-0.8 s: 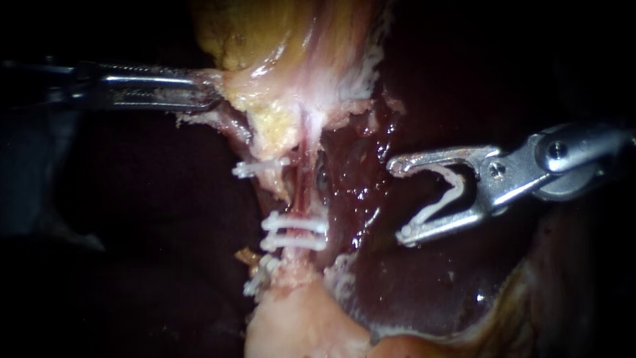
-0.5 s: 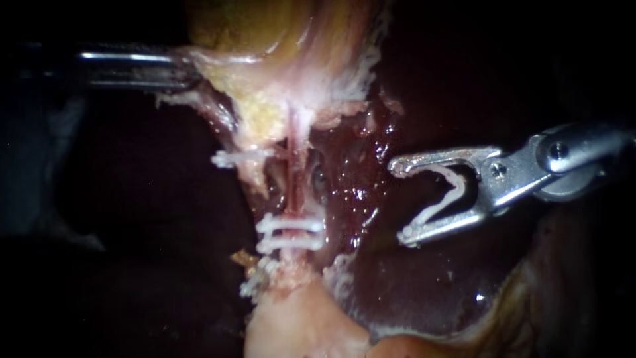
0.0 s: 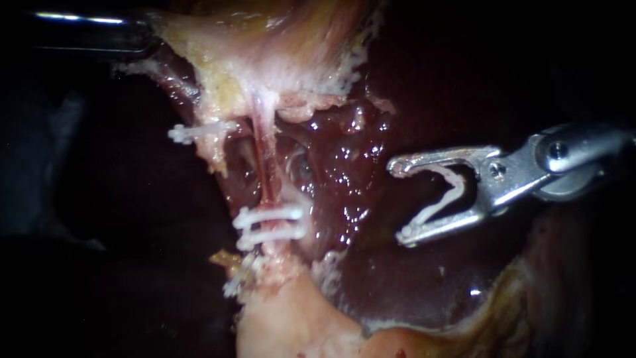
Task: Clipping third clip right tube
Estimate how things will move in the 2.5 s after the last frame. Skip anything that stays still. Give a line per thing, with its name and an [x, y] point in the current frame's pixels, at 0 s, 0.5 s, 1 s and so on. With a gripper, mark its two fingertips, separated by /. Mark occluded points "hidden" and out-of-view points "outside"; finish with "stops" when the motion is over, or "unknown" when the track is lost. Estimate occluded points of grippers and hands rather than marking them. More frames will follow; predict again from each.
white surgical clip: [437, 197] [351, 175] [311, 165] [270, 155] [266, 148] [262, 140]
right gripper: [390, 166]/[399, 239] [313, 148]/[302, 210] [279, 139]/[260, 197] [244, 129]/[219, 185] [230, 132]/[219, 171] [215, 134]/[220, 156]

